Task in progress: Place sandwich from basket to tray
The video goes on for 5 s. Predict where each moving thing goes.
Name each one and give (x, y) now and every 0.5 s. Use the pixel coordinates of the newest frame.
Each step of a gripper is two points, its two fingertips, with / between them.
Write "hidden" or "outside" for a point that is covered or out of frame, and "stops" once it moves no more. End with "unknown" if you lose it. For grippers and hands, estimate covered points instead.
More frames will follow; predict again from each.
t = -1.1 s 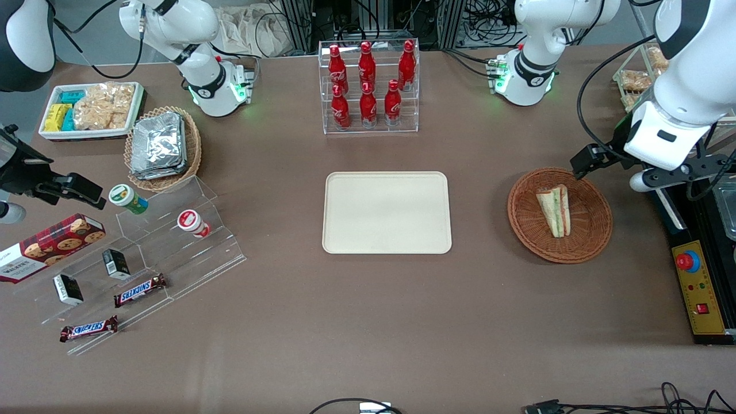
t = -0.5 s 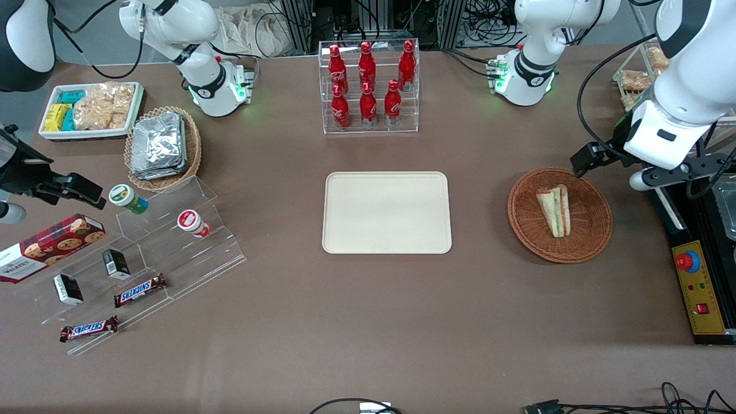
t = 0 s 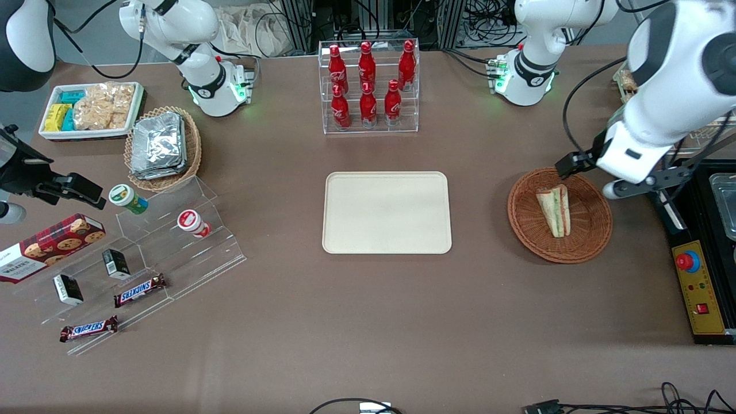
wrapped triangular sandwich: (555, 210) (555, 210) (555, 210) (556, 210) (564, 208) (595, 189) (532, 180) (454, 197) (418, 216) (418, 219) (426, 219)
gripper: (562, 177)/(602, 167) (554, 194)/(585, 183) (541, 205)/(567, 195) (540, 207)/(561, 199) (553, 204)/(564, 200) (598, 175)/(605, 173) (545, 166)/(555, 163) (428, 189)/(437, 185) (405, 209)/(412, 208) (419, 212)/(426, 211) (419, 212)/(431, 210)

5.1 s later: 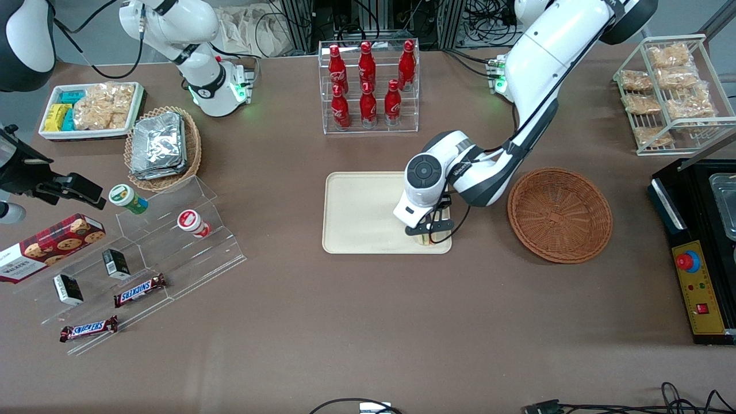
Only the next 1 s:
gripper: (418, 212)/(433, 210) (421, 208)/(454, 198) (535, 182)/(578, 174)

